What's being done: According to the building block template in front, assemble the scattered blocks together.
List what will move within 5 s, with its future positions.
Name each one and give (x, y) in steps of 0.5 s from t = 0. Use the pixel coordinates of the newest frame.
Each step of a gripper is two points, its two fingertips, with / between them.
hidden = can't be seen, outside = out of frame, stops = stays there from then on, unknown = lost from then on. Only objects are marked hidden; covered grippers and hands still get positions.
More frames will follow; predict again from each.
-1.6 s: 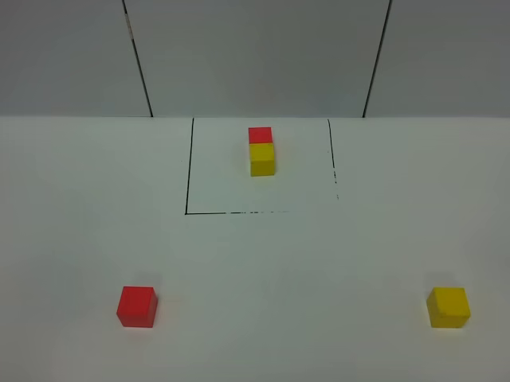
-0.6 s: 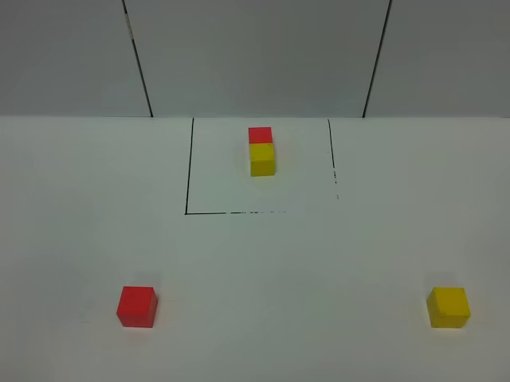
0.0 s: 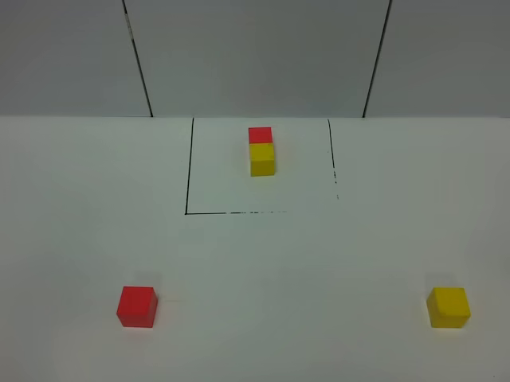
red cube: (137, 307) (137, 307) (137, 307) (137, 307) (137, 307) (137, 307) (137, 307) (137, 307) (145, 280) (155, 241) (163, 202)
left gripper: outside outside (0, 334)/(81, 316) (24, 329)/(104, 317) (57, 321)/(133, 318) (89, 314)/(162, 319) (105, 319)/(170, 323) (111, 321)/(169, 324) (122, 287)/(170, 297) (136, 240)/(173, 259) (151, 192)/(179, 213)

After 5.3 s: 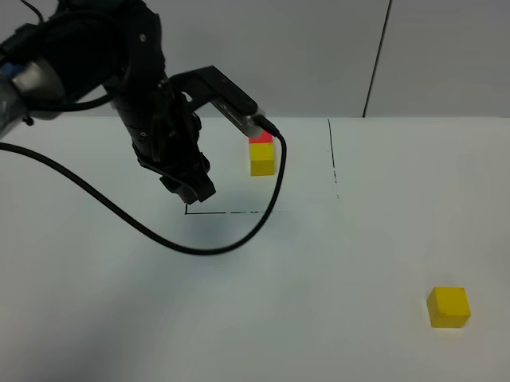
red cube: hidden hidden (276, 248) (285, 251) (291, 255) (291, 259) (291, 263) stops
left gripper: (170, 180)/(190, 200) (230, 215)/(236, 243) (274, 239)/(271, 273) (284, 241)/(282, 274) (291, 244)/(289, 277) (291, 248)/(289, 281) (291, 250)/(289, 283) (295, 224)/(298, 265) (300, 198)/(307, 246) (249, 162)/(266, 212) (55, 99)/(99, 140)

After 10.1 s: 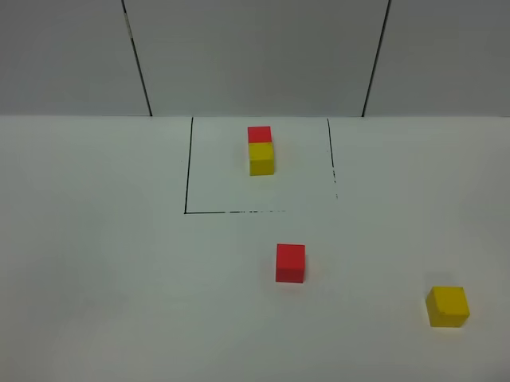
yellow cube: (449, 307) (449, 307) (449, 307) (450, 307) (453, 307) (450, 300) (424, 268) (385, 249) (356, 256) (337, 264) (326, 266)
right gripper: outside (459, 309)/(508, 322) (422, 314)/(503, 323) (421, 312)/(493, 319) (431, 317)/(482, 322) (437, 312)/(464, 318) (428, 263)/(420, 287) (388, 238)/(387, 270) (357, 245)/(363, 278) (338, 253)/(344, 286) (327, 255)/(333, 288)

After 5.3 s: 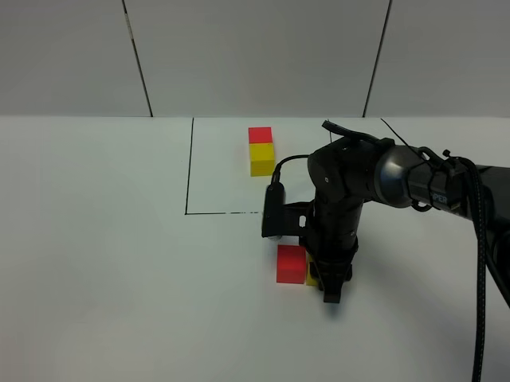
right gripper: (323, 256)/(328, 289) (318, 258)/(324, 291) (317, 244)/(319, 299) (345, 208)/(329, 257) (390, 158)/(349, 181) (460, 158)/(405, 164) (436, 147)/(386, 165) (359, 181)/(334, 227) (318, 220)/(306, 277) (304, 236)/(291, 296) (304, 240)/(291, 301)

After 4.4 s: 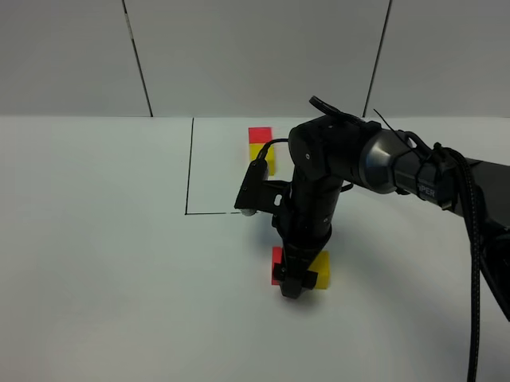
red cube: (286, 266) (286, 266) (286, 265) (286, 263) (282, 252) (278, 240) hidden hidden hidden hidden hidden
yellow cube: (314, 269) (314, 269) (314, 268) (315, 267) (310, 263) (291, 254) (274, 257) (273, 273) (277, 278) stops
right gripper: (304, 236)/(291, 295) (304, 240)/(291, 300) (304, 244)/(293, 299) (302, 250)/(295, 288) (301, 245)/(289, 275) (299, 239)/(270, 252) (294, 249)/(256, 248) (292, 265)/(255, 265) (295, 268)/(258, 271) (295, 272)/(259, 276) (302, 274)/(249, 277)

